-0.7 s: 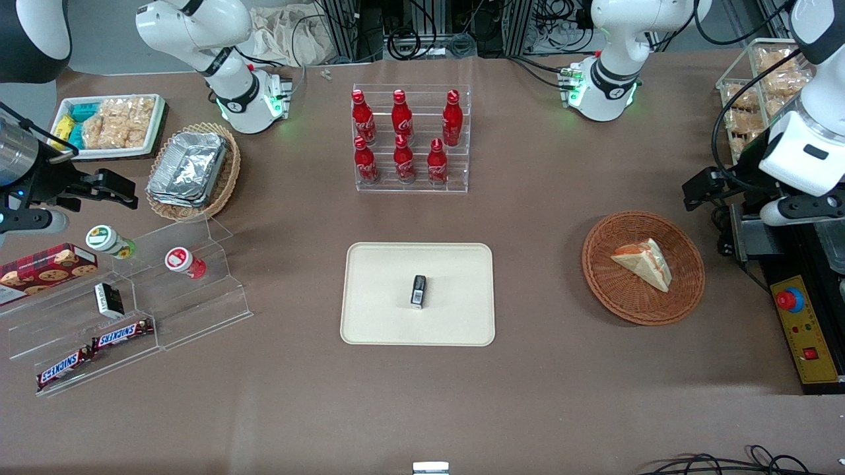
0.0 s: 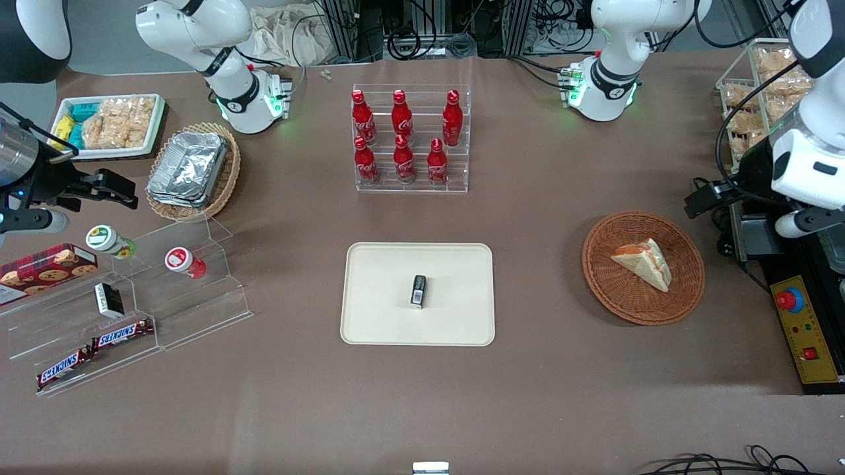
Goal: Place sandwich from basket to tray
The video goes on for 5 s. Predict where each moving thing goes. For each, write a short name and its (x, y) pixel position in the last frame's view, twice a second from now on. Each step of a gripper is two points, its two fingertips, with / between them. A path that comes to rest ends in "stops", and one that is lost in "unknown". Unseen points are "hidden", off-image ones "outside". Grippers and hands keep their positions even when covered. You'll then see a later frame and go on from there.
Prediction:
triangular wrapped sandwich: (643, 263) (643, 263) (643, 263) (643, 263) (646, 262) (664, 252) (633, 238) (543, 252) (500, 274) (474, 288) (474, 288)
gripper: (693, 222)/(741, 206) (676, 254)/(706, 228) (652, 263)/(669, 234) (646, 269)/(661, 241) (641, 268)/(649, 253) (669, 247)/(676, 239) (638, 224)/(648, 221) (514, 235)/(524, 235) (472, 273)/(480, 273) (468, 282)/(482, 282) (496, 293)/(537, 289)

